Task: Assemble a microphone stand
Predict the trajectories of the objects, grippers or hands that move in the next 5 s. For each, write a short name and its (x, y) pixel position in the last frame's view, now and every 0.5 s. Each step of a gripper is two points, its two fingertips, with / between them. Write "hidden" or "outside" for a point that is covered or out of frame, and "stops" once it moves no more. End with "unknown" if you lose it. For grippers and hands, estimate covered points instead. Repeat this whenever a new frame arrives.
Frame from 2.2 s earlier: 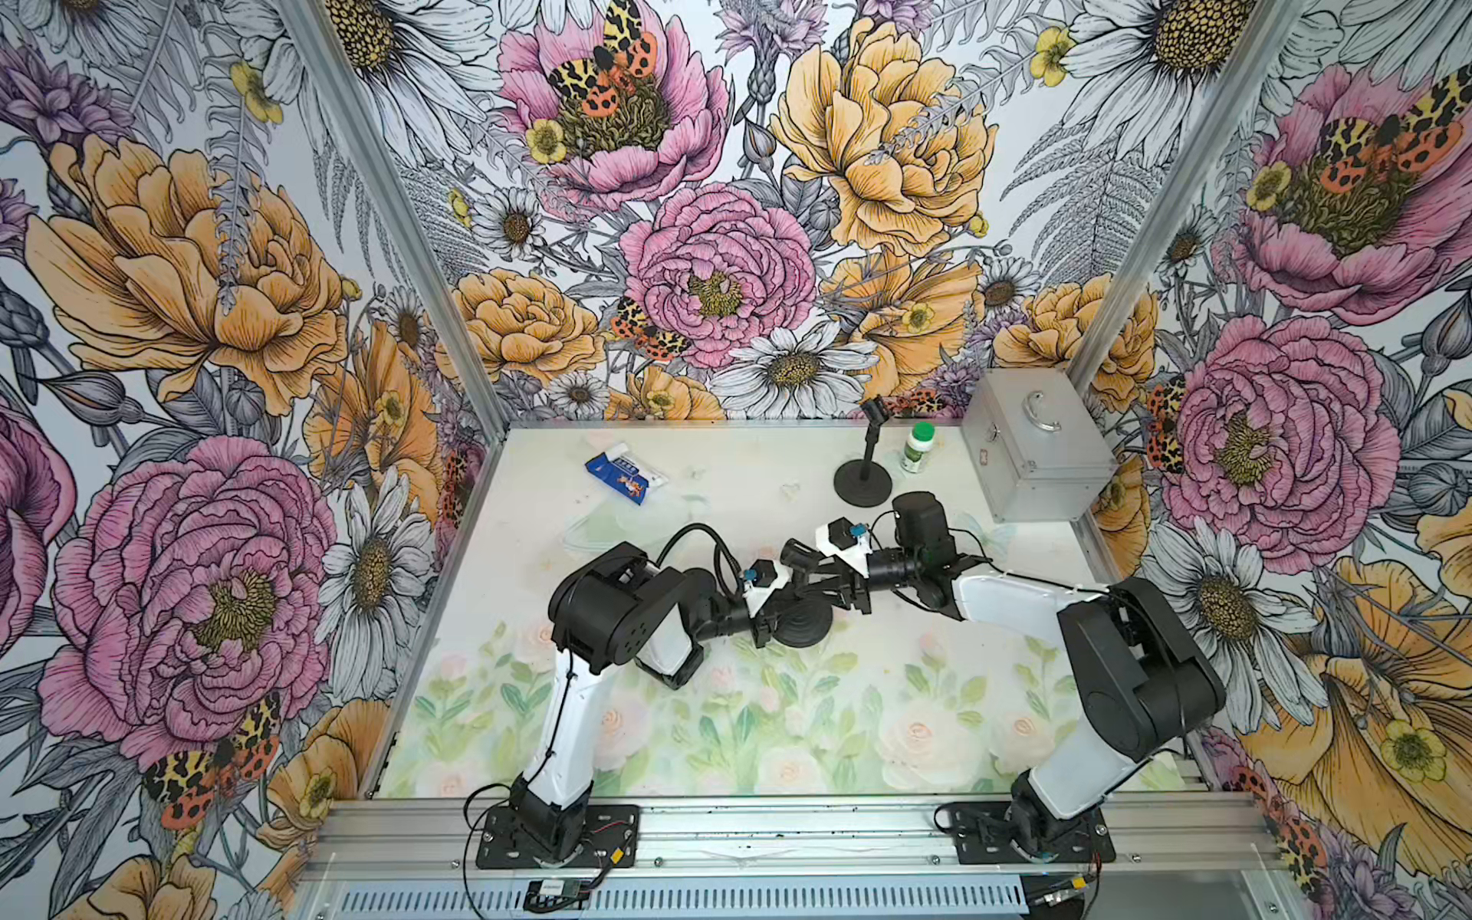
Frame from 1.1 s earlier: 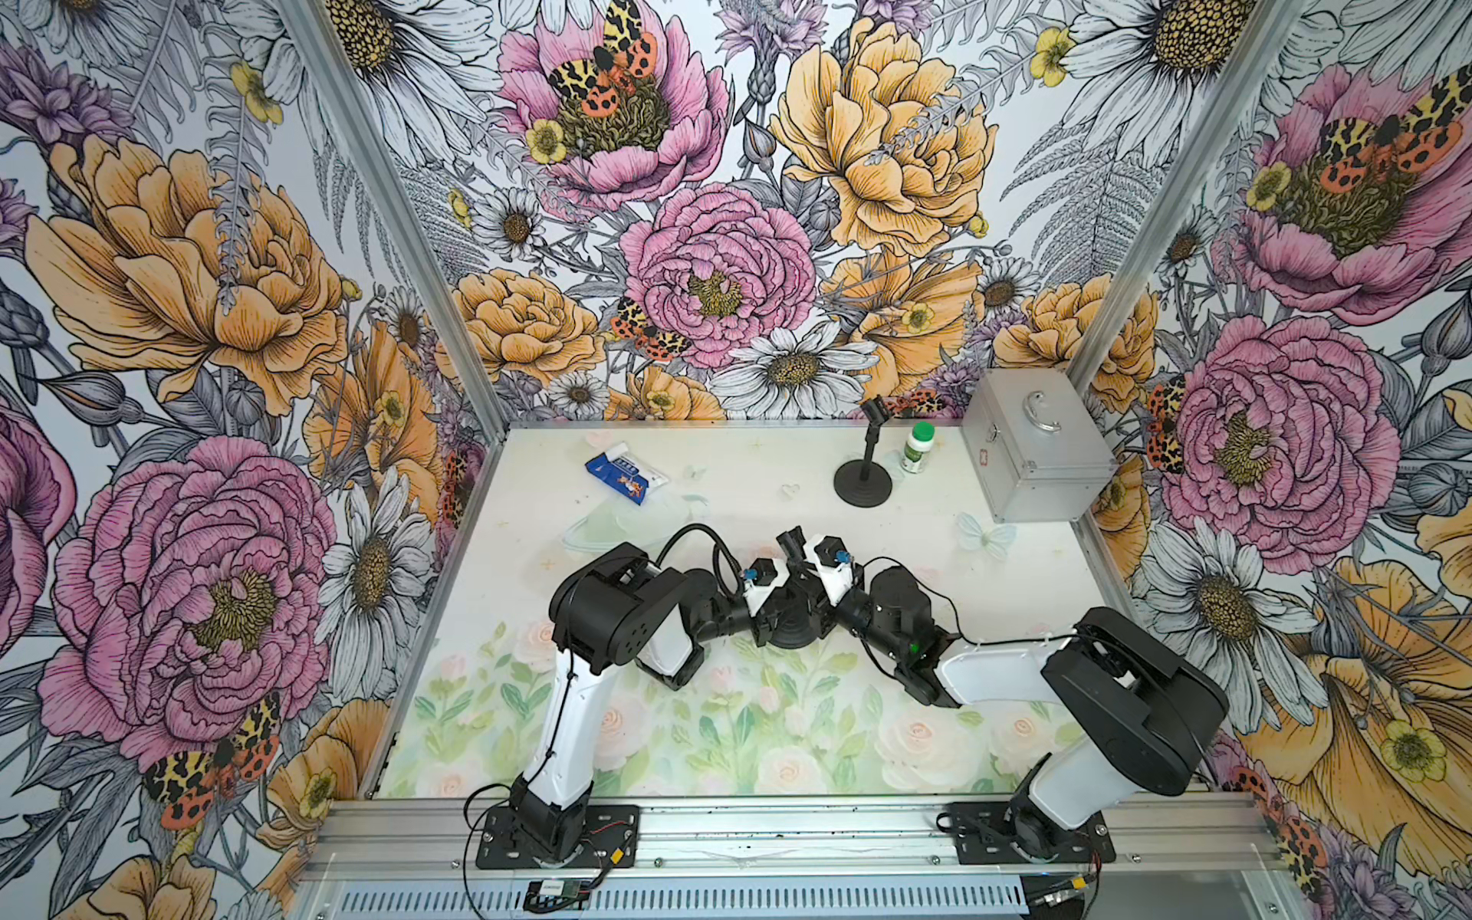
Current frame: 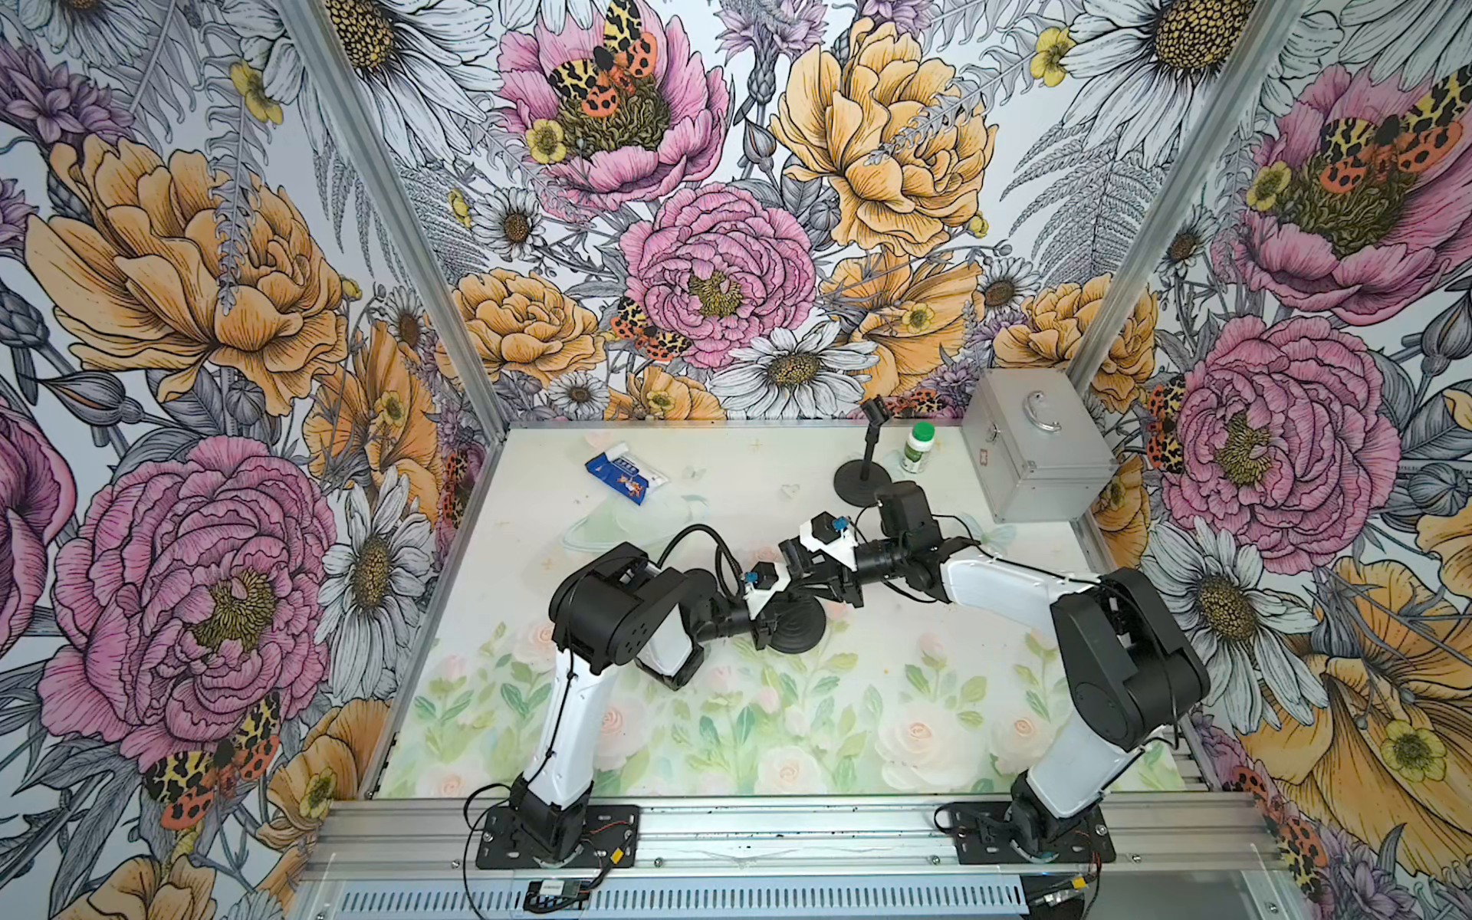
robot's right gripper: (789, 586)/(789, 570) (784, 578)/(792, 567) (789, 587)/(800, 569) (792, 587)/(794, 567) (785, 581)/(786, 569) (781, 567)/(791, 559) (787, 590)/(792, 568) (791, 589)/(792, 567) (803, 603)/(817, 546) (808, 594)/(818, 541) (793, 584)/(794, 562)

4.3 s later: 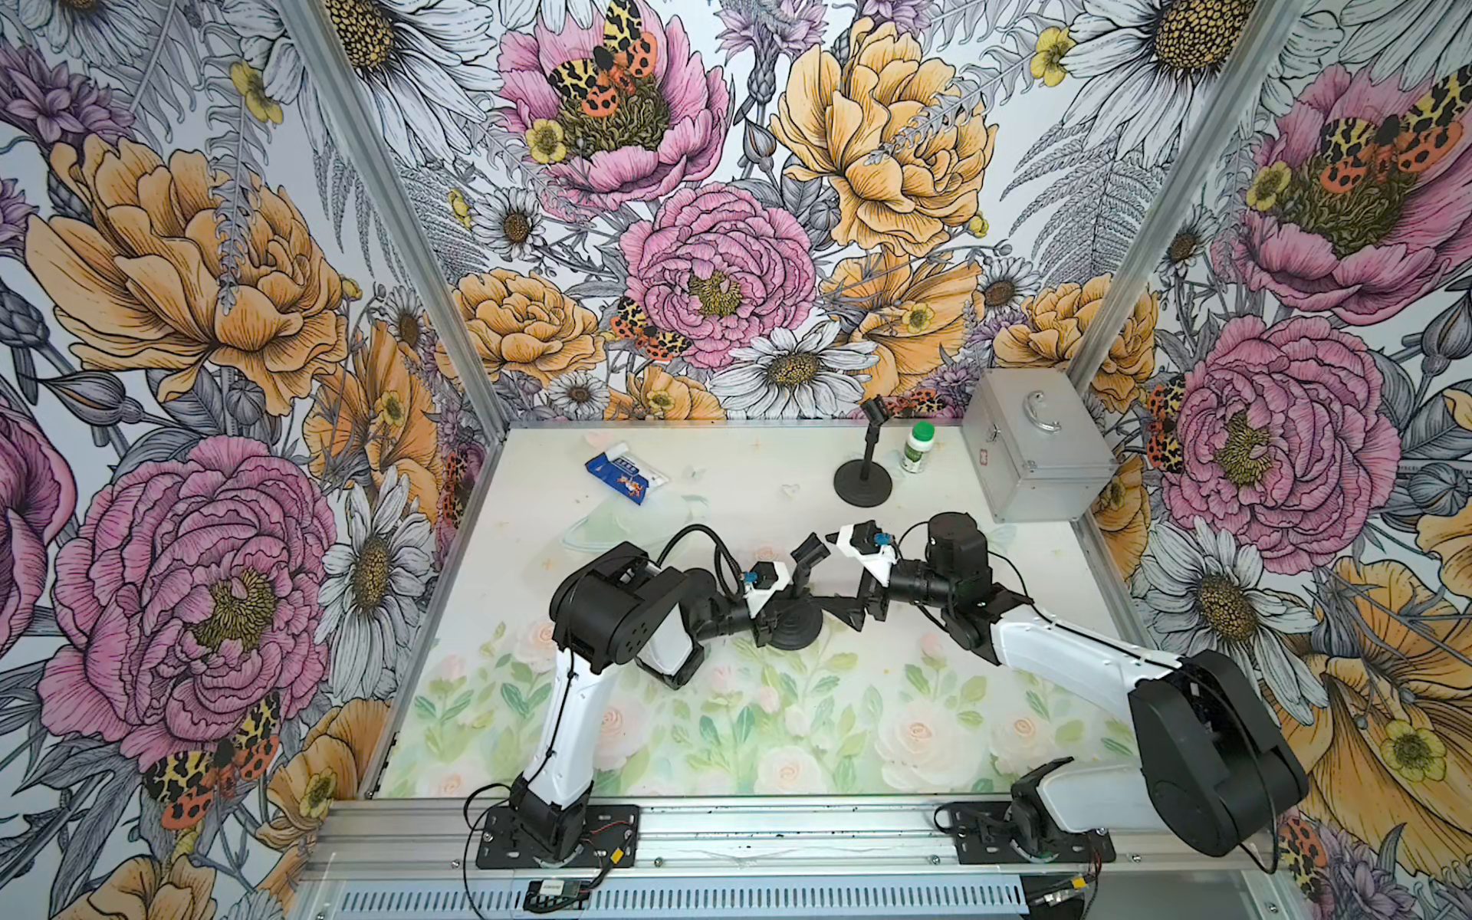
robot's right gripper: (809, 596)/(827, 540) (800, 590)/(801, 554) (785, 577)/(787, 567) (780, 587)/(805, 559) (790, 594)/(793, 559) (780, 576)/(784, 565) (786, 600)/(803, 566) (796, 589)/(794, 555) (785, 575)/(783, 567) (778, 571)/(785, 562) (778, 596)/(792, 569)

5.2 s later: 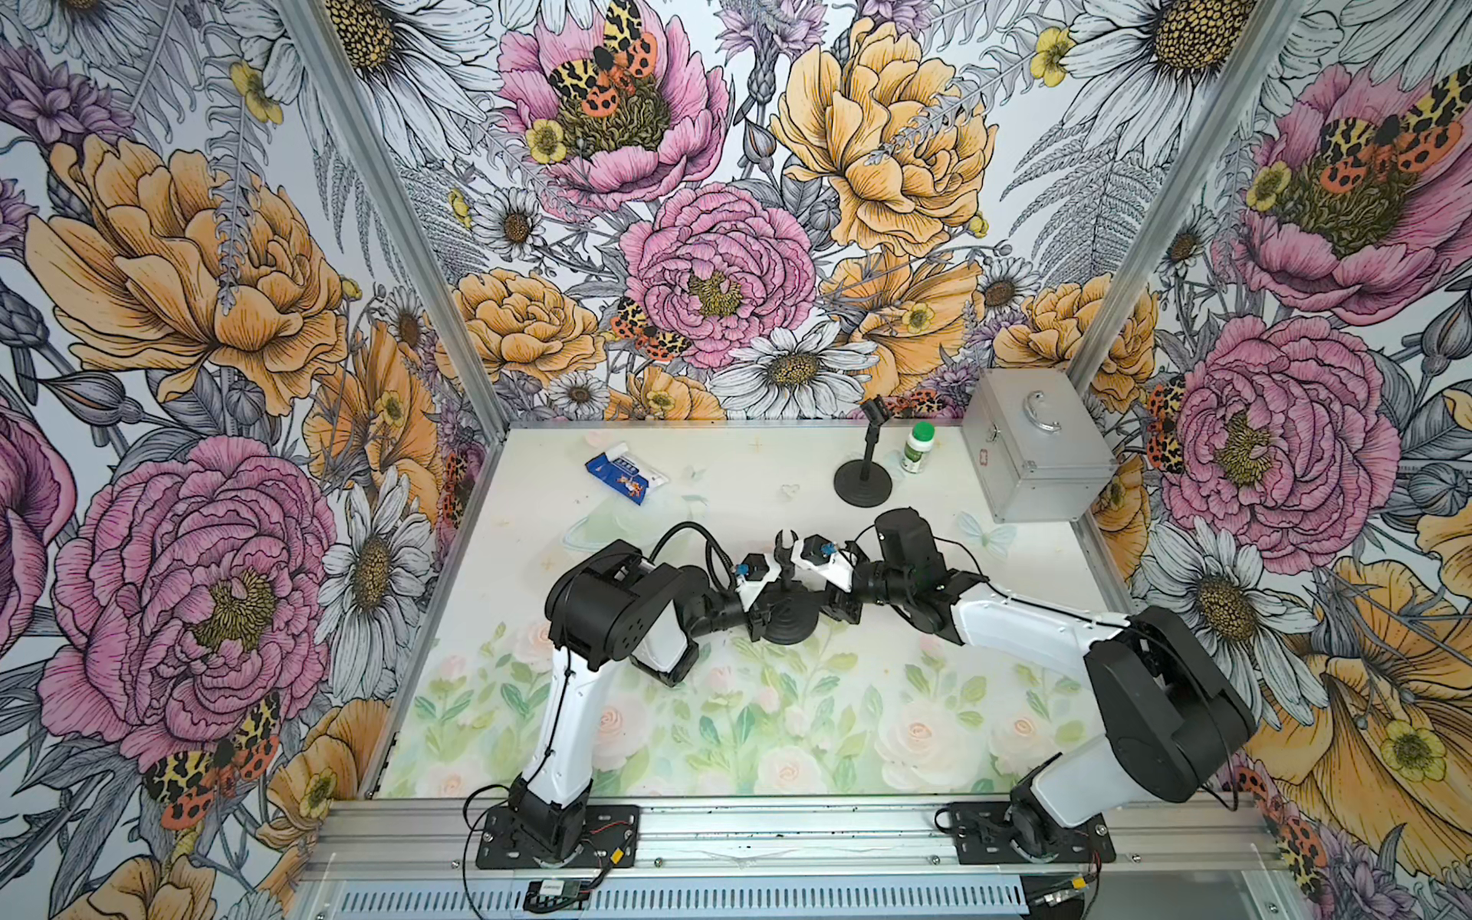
robot's right gripper: (791, 596)/(798, 566) (784, 585)/(785, 569) (771, 576)/(780, 565) (771, 588)/(784, 564) (777, 578)/(778, 566) (772, 567)/(782, 559) (794, 594)/(799, 565) (795, 585)/(794, 557) (789, 580)/(787, 565) (784, 577)/(786, 566) (775, 573)/(785, 560)

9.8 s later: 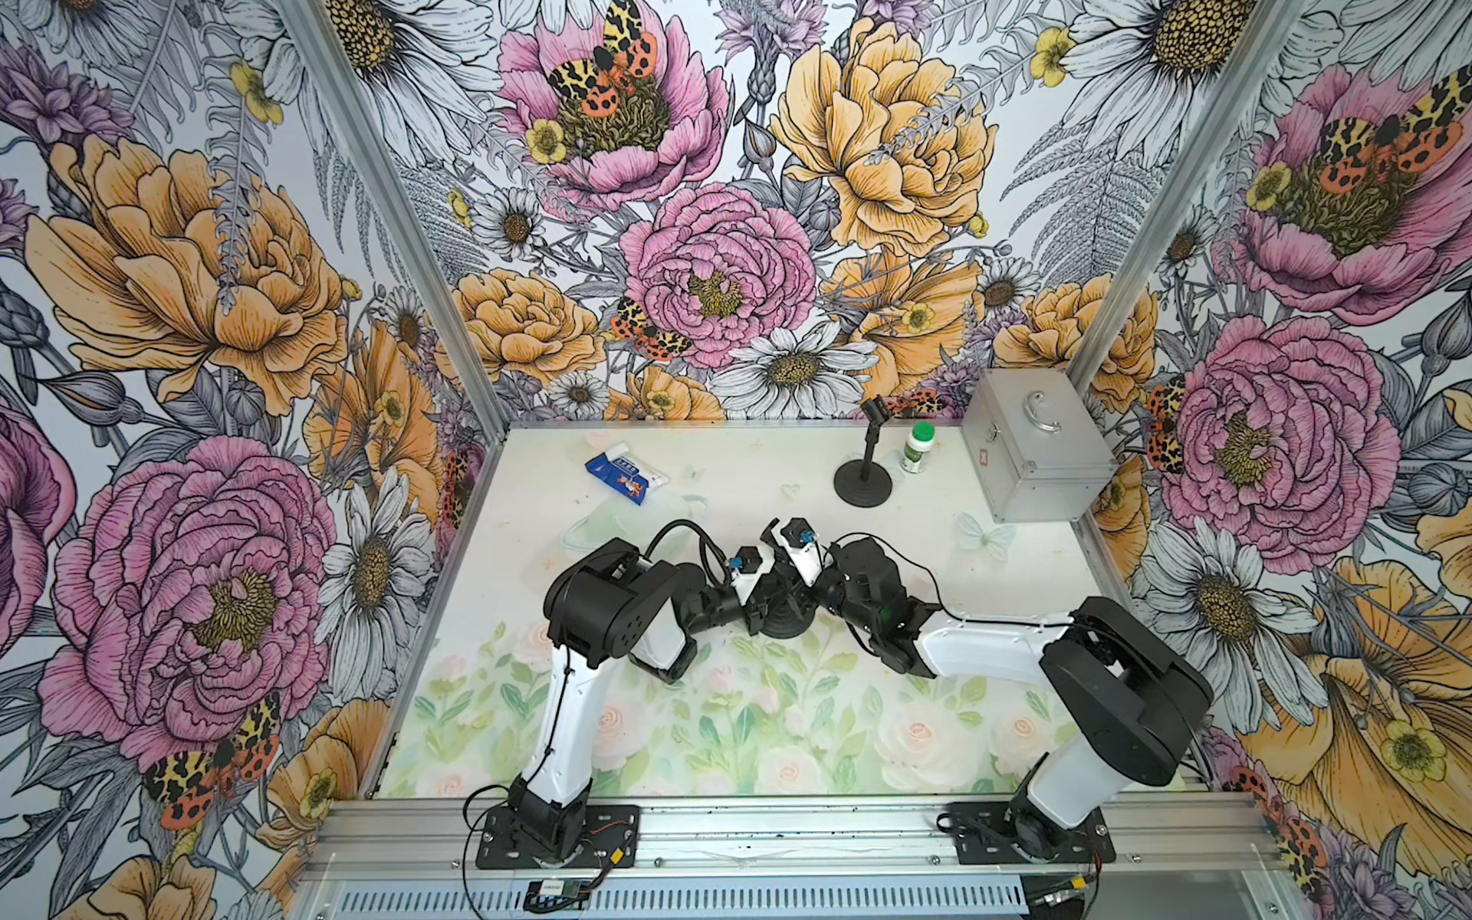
round black stand base: (782, 607) (787, 612) (787, 612) (783, 609) (780, 607) (784, 598) (805, 550) (803, 515) (800, 481) stops
black pole with microphone clip: (777, 561) (789, 563) (787, 563) (781, 561) (775, 559) (782, 550) (796, 497) (797, 467) (798, 437) stops
robot's left gripper: (799, 580)/(802, 587) (804, 584)/(807, 591) (804, 584)/(807, 592) (804, 584)/(807, 592) (796, 579)/(800, 587) (794, 572)/(804, 593) (793, 591)/(806, 617) (792, 597)/(805, 625) (784, 591)/(809, 643) (774, 573)/(806, 621) (747, 533)/(789, 572)
robot's right gripper: (766, 563)/(775, 553) (799, 583)/(800, 556) (786, 589)/(781, 564) (778, 577)/(776, 565) (762, 566)/(771, 555) (771, 549)/(782, 540) (784, 498)/(794, 490) (796, 424)/(807, 417) (790, 433)/(800, 427) (797, 439)/(819, 427) (830, 469)/(857, 452)

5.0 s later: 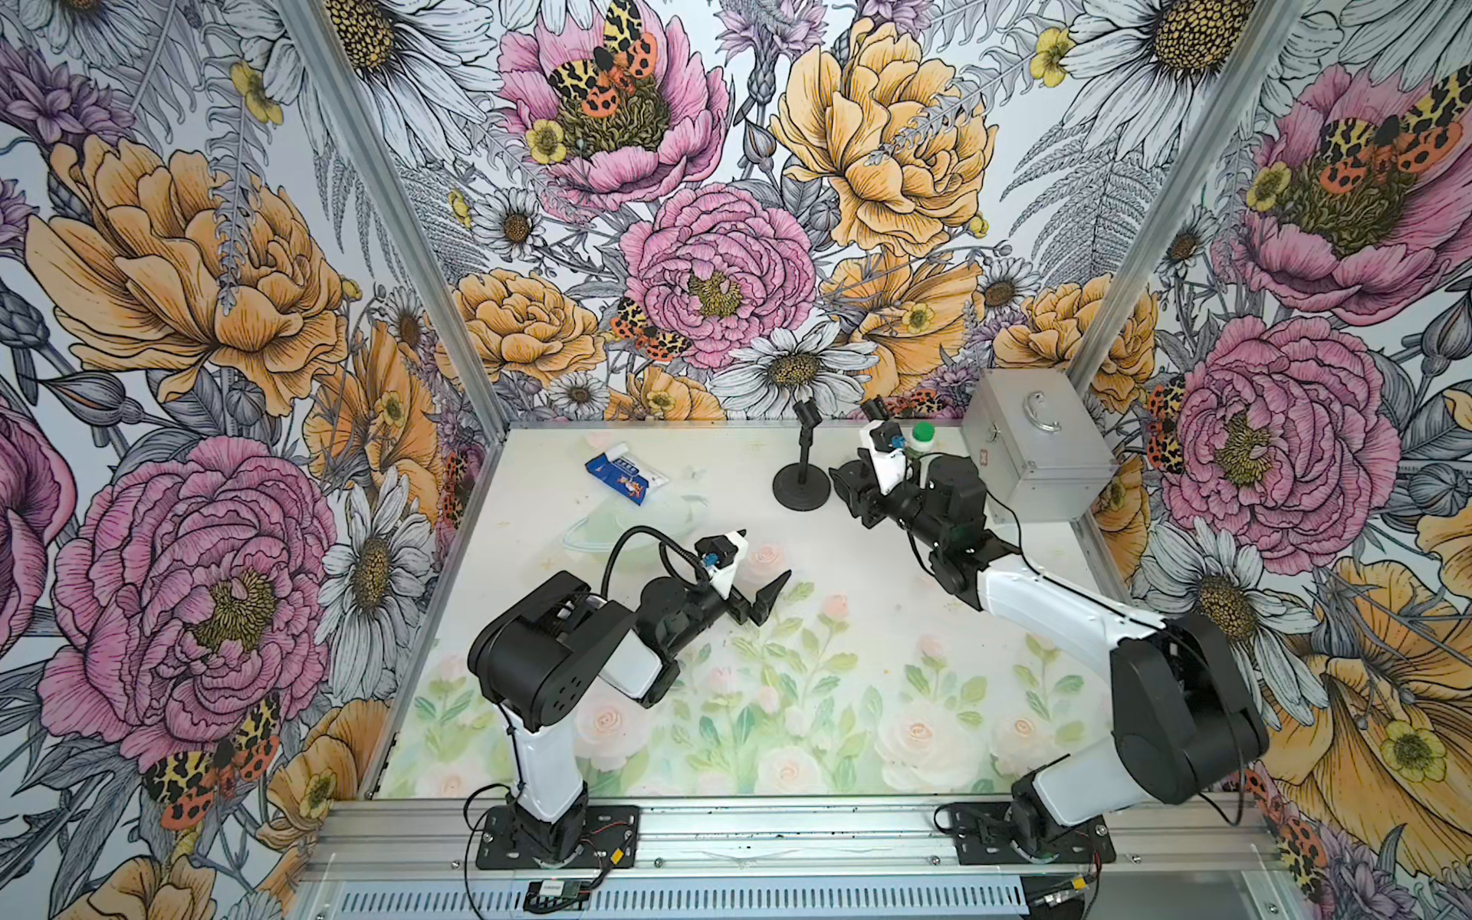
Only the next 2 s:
robot's left gripper: (747, 533)/(789, 572) (697, 504)/(753, 532) (587, 527)/(647, 538) (569, 537)/(626, 540) (566, 535)/(623, 535)
robot's right gripper: (830, 469)/(857, 452) (902, 532)/(963, 509) (940, 567)/(999, 560) (953, 551)/(1009, 552) (944, 535)/(999, 533)

